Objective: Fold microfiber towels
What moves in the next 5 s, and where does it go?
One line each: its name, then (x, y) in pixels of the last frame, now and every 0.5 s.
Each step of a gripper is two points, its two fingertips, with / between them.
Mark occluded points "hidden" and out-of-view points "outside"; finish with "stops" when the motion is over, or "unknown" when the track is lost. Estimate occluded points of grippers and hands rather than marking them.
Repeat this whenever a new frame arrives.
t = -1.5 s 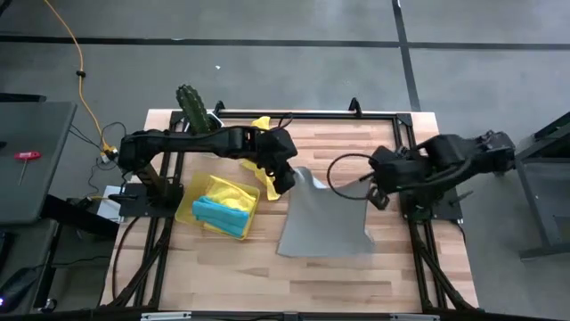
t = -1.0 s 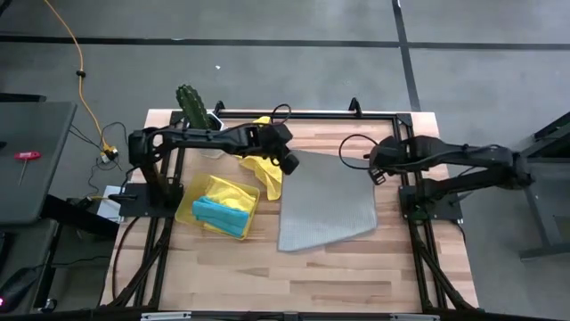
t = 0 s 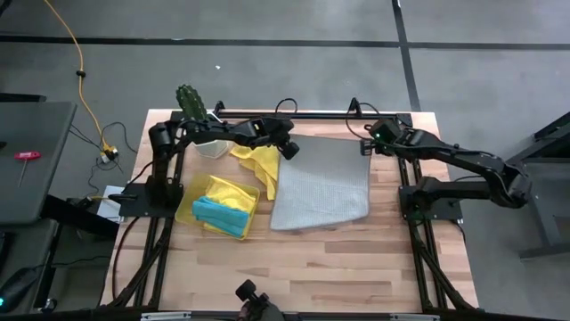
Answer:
robot's left gripper: (288, 135)/(288, 135) (282, 121)/(285, 125) (299, 136)/(302, 143) (312, 177)/(313, 186) (307, 189)/(309, 196) stops
robot's right gripper: (377, 144)/(377, 144) (372, 135)/(380, 136) (366, 184)/(372, 180) (367, 209)/(372, 205) (358, 211)/(362, 209) (360, 232)/(360, 230) (363, 232)/(366, 234) (365, 235)/(367, 231) (362, 238)/(363, 231) (358, 239)/(360, 231) (363, 264)/(363, 264)

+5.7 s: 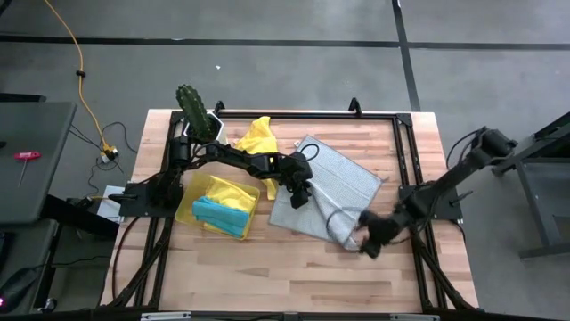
robot's left gripper: (308, 189)/(310, 196) (308, 188)/(310, 196) (308, 195)/(310, 202) (308, 198)/(309, 205) (315, 178)/(316, 185) (320, 140)/(321, 149) (314, 146)/(316, 155) (282, 197)/(278, 207) (283, 226)/(276, 233) (282, 224)/(276, 231) (278, 226)/(278, 226)
robot's right gripper: (359, 254)/(363, 250) (369, 190)/(370, 190) (376, 179)/(377, 179) (389, 162)/(389, 162) (374, 160)/(374, 160) (380, 159)/(380, 159) (372, 134)/(372, 134) (355, 140)/(355, 140) (357, 148)/(357, 148) (357, 150)/(357, 150) (355, 177)/(355, 177)

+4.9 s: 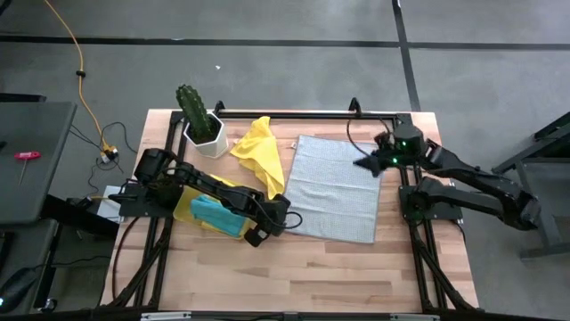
robot's right gripper: (353, 163)/(353, 163) (378, 220)/(378, 220) (375, 249)/(373, 240) (372, 252)/(370, 243) (371, 250)/(371, 243) (372, 246)/(371, 239) (370, 248)/(369, 241) (375, 245)/(375, 245) (378, 237)/(378, 237) (367, 250)/(366, 247) (363, 257)/(361, 244)

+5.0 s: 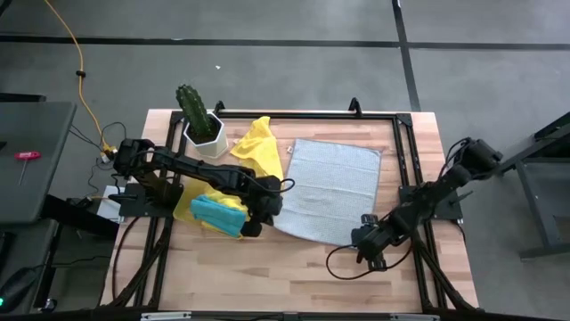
robot's left gripper: (272, 226)/(272, 226) (272, 226)/(272, 226) (272, 226)/(272, 226) (275, 226)/(275, 226) (287, 180)/(287, 180) (291, 169)/(291, 169) (288, 160)/(288, 160) (289, 157)/(289, 157) (290, 153)/(291, 154) (291, 149)/(293, 154) (291, 194)/(289, 200)
robot's right gripper: (363, 257)/(361, 244) (363, 248)/(363, 244) (365, 249)/(365, 249) (375, 246)/(375, 246) (380, 193)/(380, 193) (383, 182)/(383, 182) (378, 180)/(378, 180) (378, 177)/(378, 177) (378, 174)/(378, 174) (374, 172)/(382, 169) (369, 188)/(377, 180)

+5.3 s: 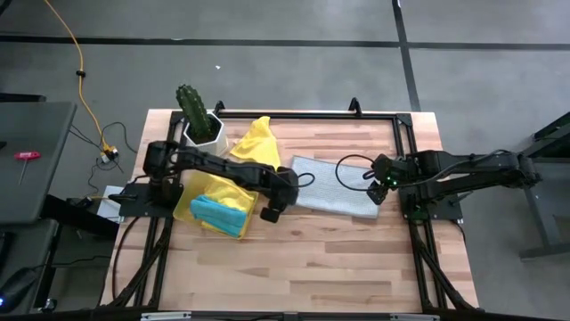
robot's right gripper: (369, 188)/(377, 180) (373, 205)/(375, 194) (374, 218)/(376, 206) (371, 220)/(372, 208) (375, 222)/(376, 213) (370, 221)/(371, 212) (369, 221)/(370, 212) (369, 221)/(370, 212) (368, 221)/(369, 212) (368, 224)/(368, 215) (371, 225)/(372, 216)

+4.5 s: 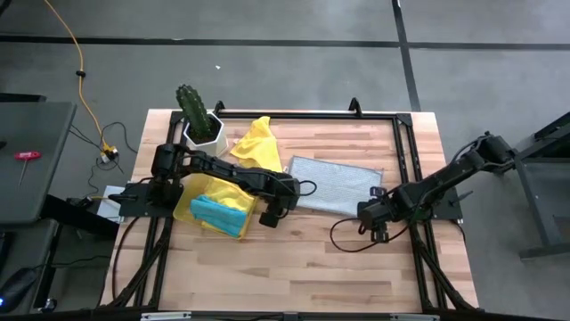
gray microfiber towel: (332, 186) (332, 186) (332, 186) (332, 186) (332, 188) (327, 199) (326, 195) stops
robot's left gripper: (284, 203)/(282, 210) (284, 203)/(282, 210) (284, 197)/(283, 204) (284, 200)/(282, 206) (284, 202)/(283, 206) (273, 212)/(273, 212) (283, 189)/(283, 189) (283, 179)/(283, 179) (284, 164)/(285, 170) (303, 161)/(302, 169) (319, 171)/(316, 178)
robot's right gripper: (368, 224)/(368, 215) (371, 225)/(372, 216) (371, 219)/(372, 218) (371, 220)/(371, 217) (370, 221)/(371, 219) (369, 229)/(369, 229) (375, 207)/(375, 207) (374, 193)/(374, 193) (371, 187)/(378, 183) (370, 202)/(384, 203) (365, 200)/(378, 204)

